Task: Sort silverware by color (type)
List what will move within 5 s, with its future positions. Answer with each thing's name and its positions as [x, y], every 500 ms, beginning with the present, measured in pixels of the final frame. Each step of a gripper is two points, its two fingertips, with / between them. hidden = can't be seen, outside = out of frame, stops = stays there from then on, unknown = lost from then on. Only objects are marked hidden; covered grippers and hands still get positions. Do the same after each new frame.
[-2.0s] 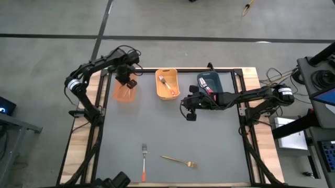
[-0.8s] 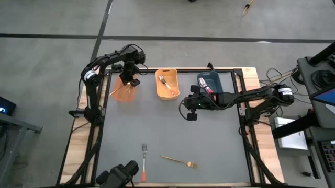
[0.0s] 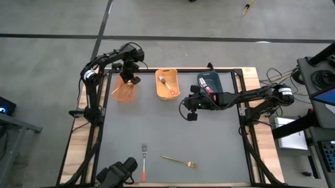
robot's left gripper: [125, 83]/[125, 83] [126, 84]/[126, 84] [126, 84]/[126, 84] [128, 85]/[128, 85] [129, 85]/[129, 85] [130, 85]/[130, 85] [131, 84]/[131, 84] [131, 84]/[131, 84] [130, 84]/[131, 84] [129, 83]/[130, 84] [132, 75]/[133, 75]

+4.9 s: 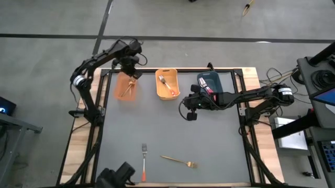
orange-handled fork: [144, 162] [144, 162] [144, 162] [144, 162] [144, 162] [144, 162] [144, 162] [144, 162] [144, 162] [145, 160] [149, 155]
robot's left gripper: [129, 76]/[131, 77] [146, 83]/[147, 84] [150, 105]/[150, 107] [150, 117]/[150, 119] [142, 132]/[142, 134] [142, 139]/[141, 141] [141, 139]/[140, 141] [145, 142]/[143, 148] [146, 143]/[144, 150] [145, 146]/[145, 149] [145, 148]/[145, 148]
robot's right gripper: [182, 102]/[183, 100] [180, 106]/[181, 104] [175, 120]/[175, 118] [171, 135]/[171, 133] [168, 147]/[169, 145] [175, 158]/[175, 155] [176, 157]/[176, 154] [176, 156]/[176, 154] stops

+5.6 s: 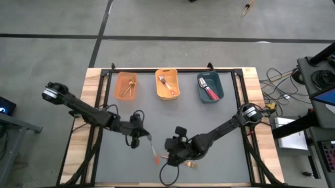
orange-handled fork: [153, 148] [160, 135] [160, 130] [160, 130] [160, 129] [160, 127] [164, 119] [167, 111] [170, 101] [171, 87] [168, 86]
robot's left gripper: [149, 134]/[149, 134] [151, 120]/[151, 120] [151, 114]/[151, 114] [151, 113]/[151, 113] [151, 113]/[151, 113] [151, 113]/[152, 114] [147, 106]/[148, 111] [141, 100]/[142, 105] [139, 86]/[141, 91] [138, 82]/[140, 87] [138, 82]/[140, 87]
robot's right gripper: [168, 145]/[168, 142] [160, 129]/[161, 126] [158, 122]/[159, 119] [154, 123]/[159, 118] [155, 120]/[157, 118] [156, 120]/[156, 120] [157, 120]/[157, 120] [163, 115]/[163, 115] [166, 96]/[166, 96] [170, 81]/[170, 81] [166, 82]/[166, 82]

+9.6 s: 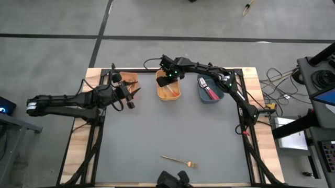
robot's left gripper: [138, 82]/[140, 87] [138, 82]/[140, 87] [138, 82]/[140, 87] [138, 83]/[140, 87] [145, 98]/[146, 103] [154, 118]/[154, 122] [164, 126]/[163, 131] [175, 137]/[175, 143] [182, 144]/[181, 150] [184, 155]/[184, 161] [185, 156]/[184, 164]
robot's right gripper: [165, 84]/[168, 83] [164, 82]/[166, 81] [162, 95]/[163, 93] [165, 112]/[166, 109] [174, 126]/[174, 124] [180, 132]/[180, 130] [182, 134]/[181, 131] [184, 134]/[184, 132] [192, 133]/[191, 131] [196, 140]/[195, 138] [203, 152]/[201, 150]

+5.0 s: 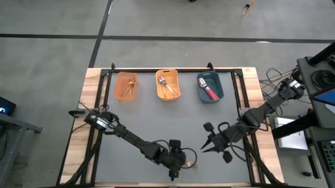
gold fork: [180, 161] [180, 161] [180, 161] [180, 161] [180, 160] [176, 154] [166, 140] [151, 122] [133, 103] [123, 91] [121, 86]
robot's left gripper: [185, 156]/[184, 164] [181, 159]/[180, 166] [179, 157]/[179, 165] [178, 159]/[178, 162] [178, 161]/[178, 161] [175, 155]/[175, 155] [165, 140]/[165, 140] [149, 122]/[149, 122] [131, 103]/[132, 103] [121, 92]/[121, 92] [119, 88]/[119, 88]
robot's right gripper: [203, 152]/[201, 150] [205, 155]/[203, 153] [205, 155]/[203, 153] [205, 155]/[203, 153] [205, 155]/[204, 153] [205, 155]/[203, 152] [202, 150]/[201, 147] [196, 135]/[196, 133] [189, 114]/[189, 112] [187, 105]/[187, 102] [188, 94]/[188, 92]

